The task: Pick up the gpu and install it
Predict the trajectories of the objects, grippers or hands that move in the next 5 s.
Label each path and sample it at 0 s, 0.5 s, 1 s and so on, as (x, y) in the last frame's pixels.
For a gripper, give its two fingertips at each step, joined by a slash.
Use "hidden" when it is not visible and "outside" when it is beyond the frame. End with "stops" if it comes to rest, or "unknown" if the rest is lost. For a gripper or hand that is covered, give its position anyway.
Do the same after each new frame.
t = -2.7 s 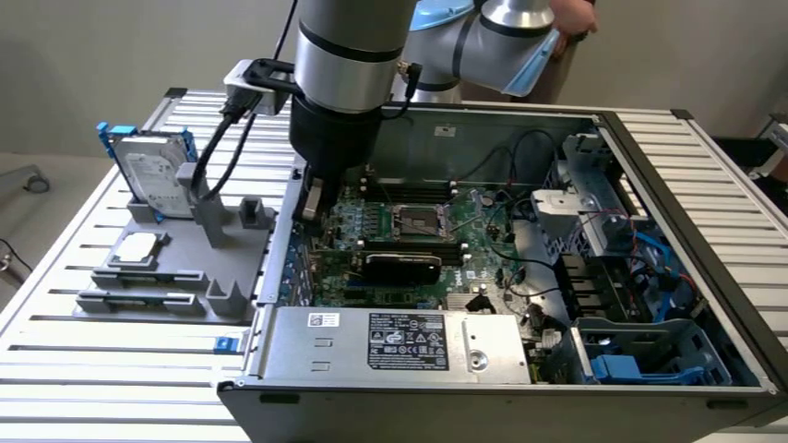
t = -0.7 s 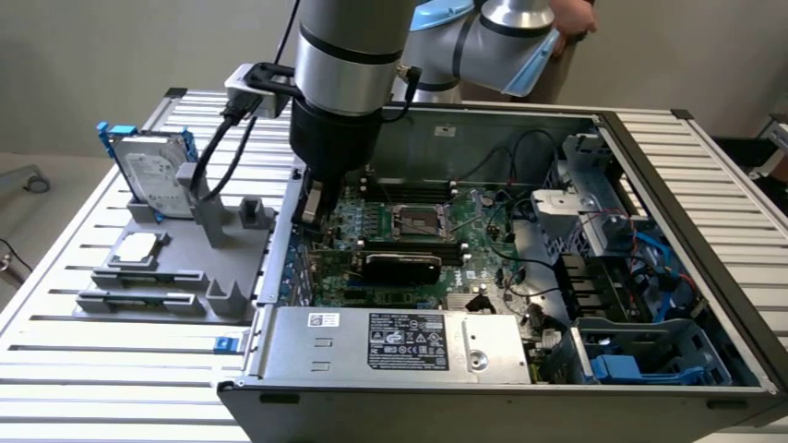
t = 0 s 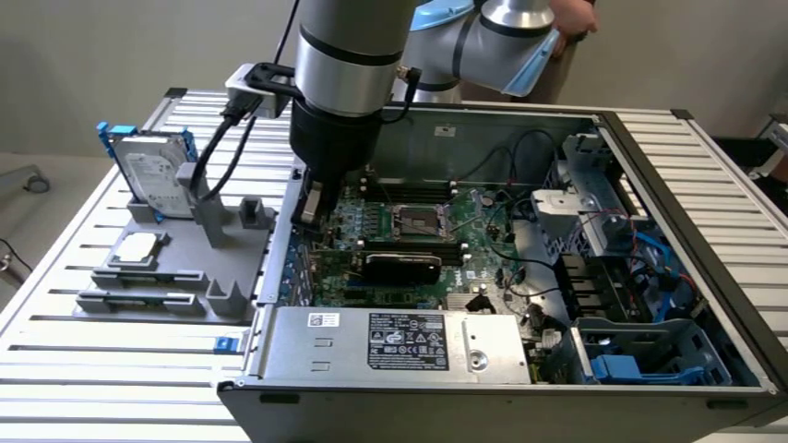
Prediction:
gripper: (315, 237)/(314, 238) (315, 236)/(315, 237) (315, 236)/(315, 236) (314, 236)/(314, 237) (313, 241)/(313, 241) (313, 245)/(313, 245) (314, 245)/(314, 245) (325, 246)/(325, 246) (335, 247)/(335, 248) (345, 249)/(345, 249) (354, 250)/(353, 251)

